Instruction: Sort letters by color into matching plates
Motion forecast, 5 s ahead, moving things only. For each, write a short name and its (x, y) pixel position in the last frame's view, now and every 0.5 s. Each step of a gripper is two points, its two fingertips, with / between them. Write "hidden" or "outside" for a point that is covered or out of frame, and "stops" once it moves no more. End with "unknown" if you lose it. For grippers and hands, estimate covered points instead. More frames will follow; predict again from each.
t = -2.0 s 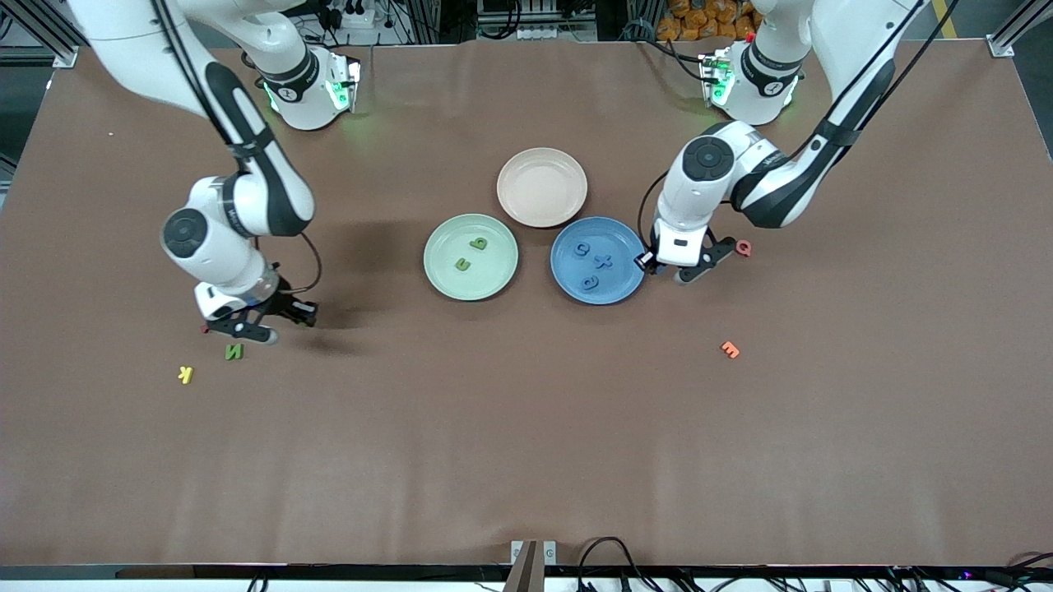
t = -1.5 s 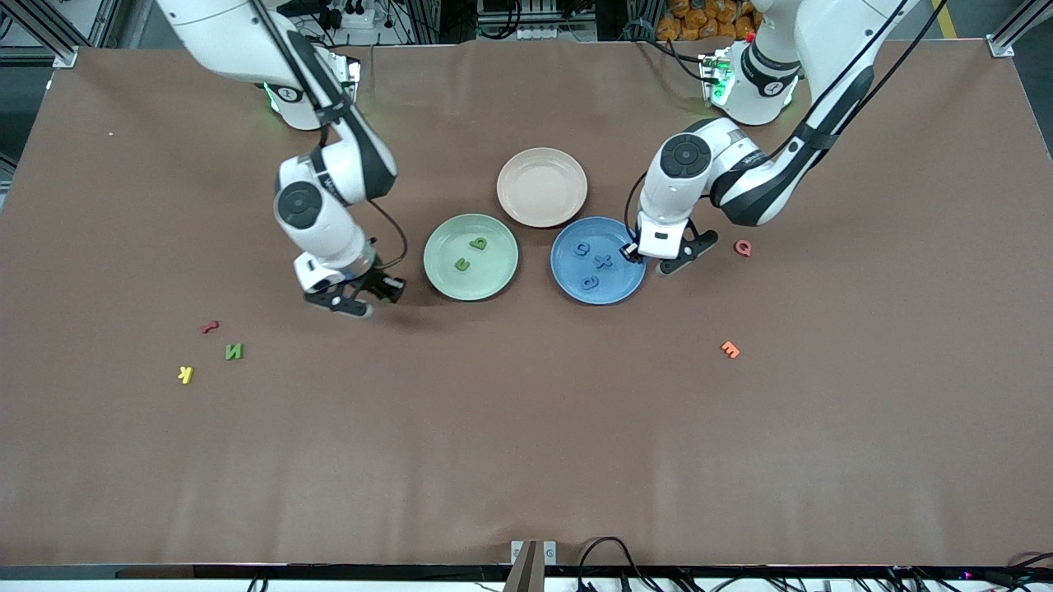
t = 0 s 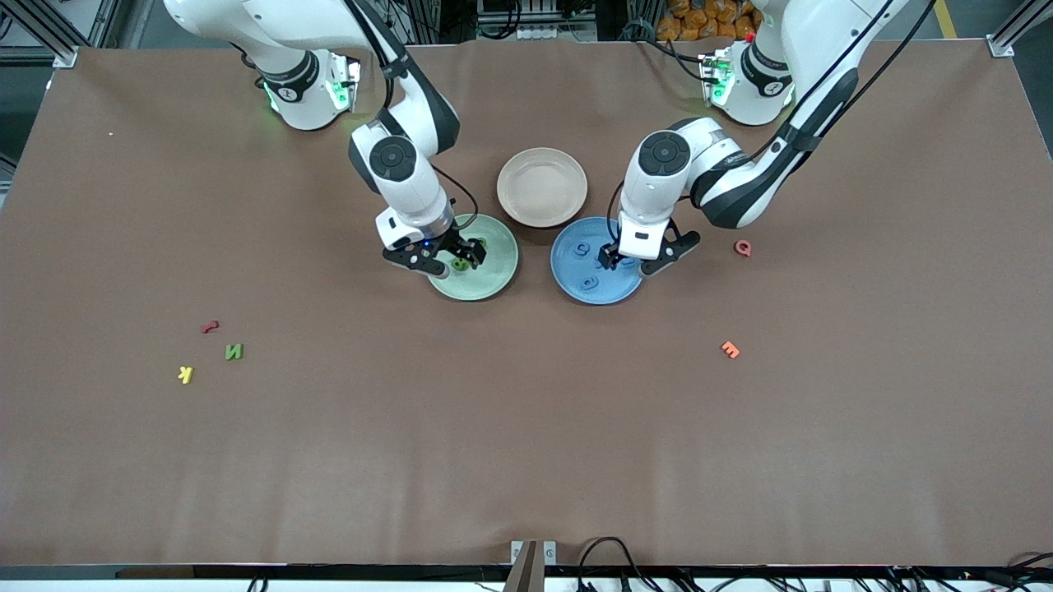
robot's left gripper: (613, 266)/(642, 247) (621, 290)/(658, 269) (652, 310)/(693, 291) (668, 307)/(713, 293) (696, 318)/(744, 310) (739, 313)/(791, 314) (789, 278)/(847, 280) (864, 253)/(932, 250) (870, 239)/(938, 238) (886, 229)/(955, 230) (880, 223)/(953, 224)
robot's right gripper: (437, 254)/(474, 265) (387, 289)/(426, 299) (316, 318)/(358, 322) (240, 326)/(282, 329) (209, 345)/(253, 349) (207, 359)/(250, 363) (217, 353)/(258, 357) (215, 352)/(257, 355) (212, 352)/(252, 356) (218, 355)/(246, 358) (219, 356)/(242, 359)

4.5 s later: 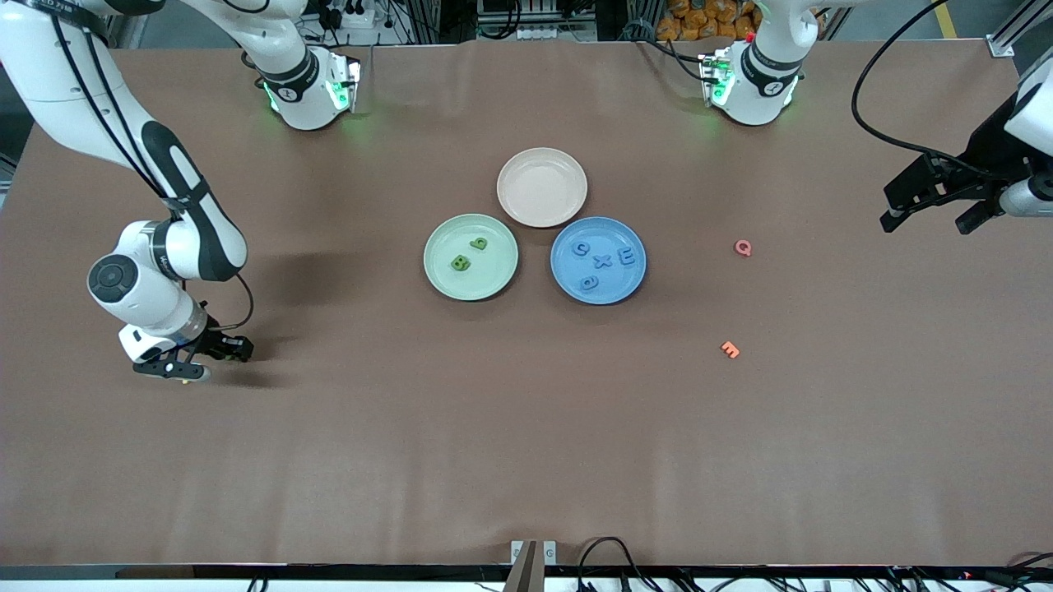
robot's right gripper: (218, 355)/(245, 358) (219, 356)/(242, 359) (214, 356)/(237, 359) (217, 357)/(240, 359) (219, 357)/(239, 359) (222, 358)/(236, 360) (232, 358)/(246, 359) (272, 344)/(287, 346) (350, 313)/(366, 314) (425, 275)/(440, 274) (453, 252)/(468, 251)

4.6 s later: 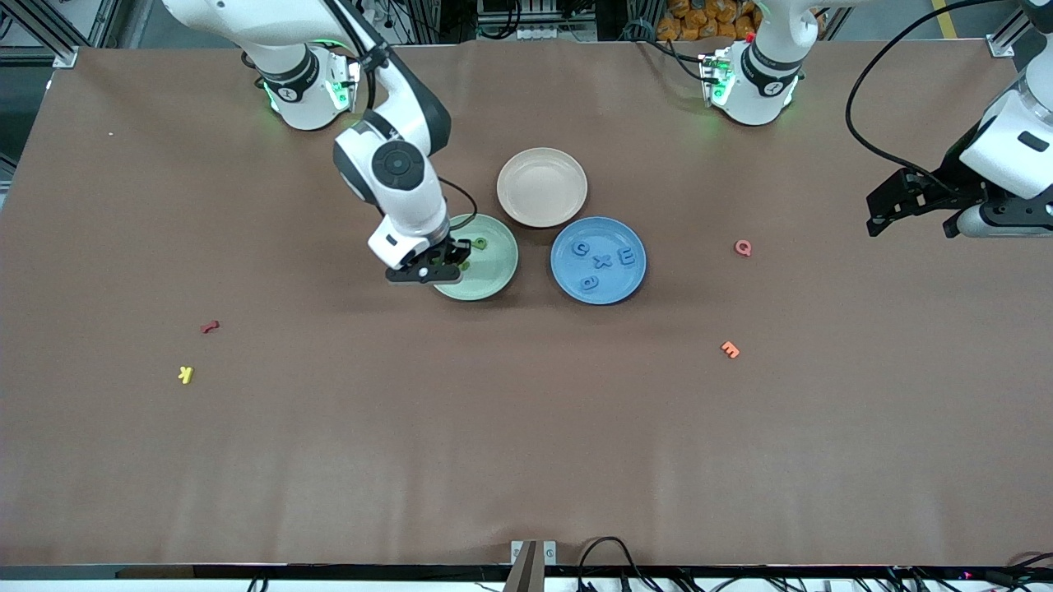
robot's right gripper: (433, 268)/(449, 267) (455, 249)/(471, 248) (440, 253)/(483, 251) (386, 290)/(431, 290) (297, 329)/(345, 330) (200, 339)/(248, 340) (164, 336)/(213, 339) (106, 314)/(156, 318) (76, 268)/(131, 272) (18, 222)/(80, 229) outside/(66, 222)

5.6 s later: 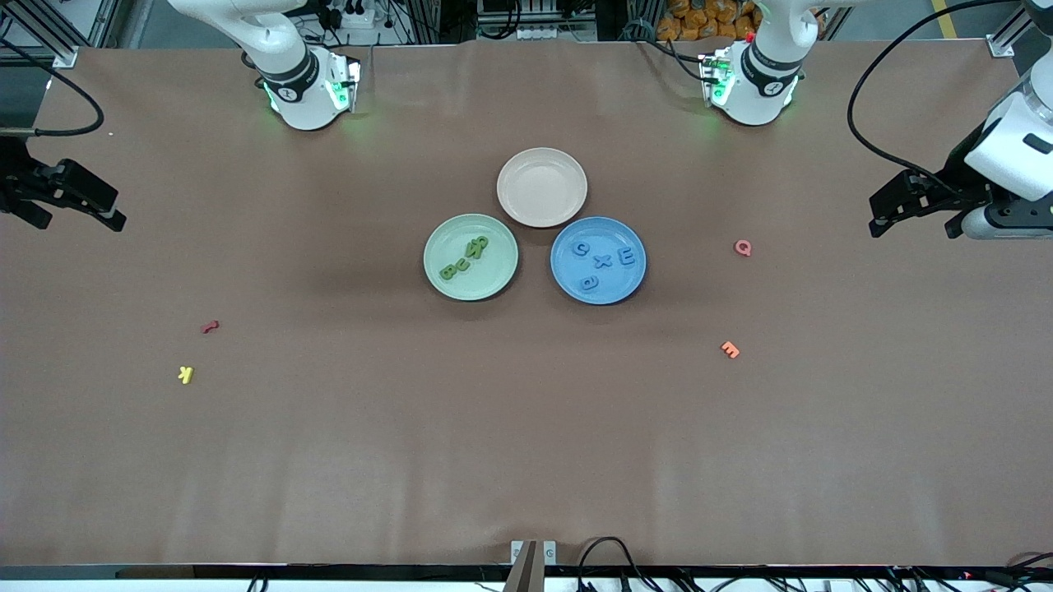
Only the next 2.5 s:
robot's right gripper: (53, 224)/(121, 226) (49, 227)/(118, 229) (47, 234)/(114, 237) (40, 241)/(107, 244) stops

